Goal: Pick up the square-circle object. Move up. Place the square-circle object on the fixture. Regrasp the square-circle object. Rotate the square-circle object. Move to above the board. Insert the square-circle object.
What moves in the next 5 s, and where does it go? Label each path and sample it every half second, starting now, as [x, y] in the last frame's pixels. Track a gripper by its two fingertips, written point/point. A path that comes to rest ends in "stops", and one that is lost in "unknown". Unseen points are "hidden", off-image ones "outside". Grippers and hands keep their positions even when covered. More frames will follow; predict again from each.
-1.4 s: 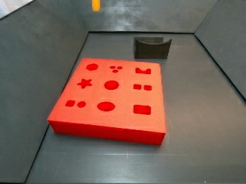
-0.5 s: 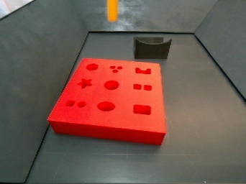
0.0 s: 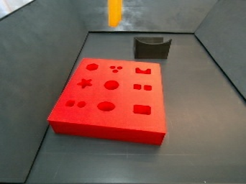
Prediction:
yellow two-pronged square-circle peg: [115, 11] [112, 12] [109, 14] [106, 15] [99, 16] [73, 39] [66, 54] [63, 64] [60, 68] stops
gripper: outside outside outside outside outside [70, 33]/[79, 23] [60, 52]/[69, 42] [61, 60]/[69, 49] [58, 63]/[65, 52] [55, 66]/[64, 54] [57, 65]/[64, 53]

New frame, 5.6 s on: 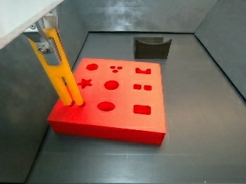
yellow two-pronged square-circle peg: [58, 71] [59, 71] [60, 71] [61, 72] [62, 74] [65, 74] [69, 72] [68, 73] [69, 73] [69, 75] [70, 76]
red board with shaped holes: [111, 98] [111, 98] [111, 98] [111, 98] [111, 98] [112, 97] [113, 95] [113, 95] [114, 95] [115, 96] [116, 98]
gripper: [55, 67]/[63, 54] [52, 69]/[61, 56] [58, 66]/[66, 54] [59, 67]/[67, 55] [63, 67]/[71, 56] [61, 69]/[69, 58] [67, 68]/[74, 58] [65, 70]/[73, 58] [64, 70]/[73, 58] [65, 73]/[75, 61] [65, 74]/[76, 62]

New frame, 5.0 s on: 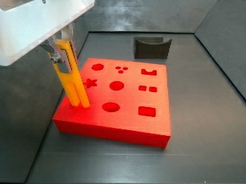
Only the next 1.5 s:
yellow two-pronged square-circle peg: [70, 76] [72, 75] [76, 73] [85, 65]
red board with shaped holes: [116, 98] [118, 98] [121, 97] [126, 92]
gripper: [65, 74]/[76, 62] [68, 73]/[79, 61] [74, 70]/[83, 59] [84, 64]/[93, 55]

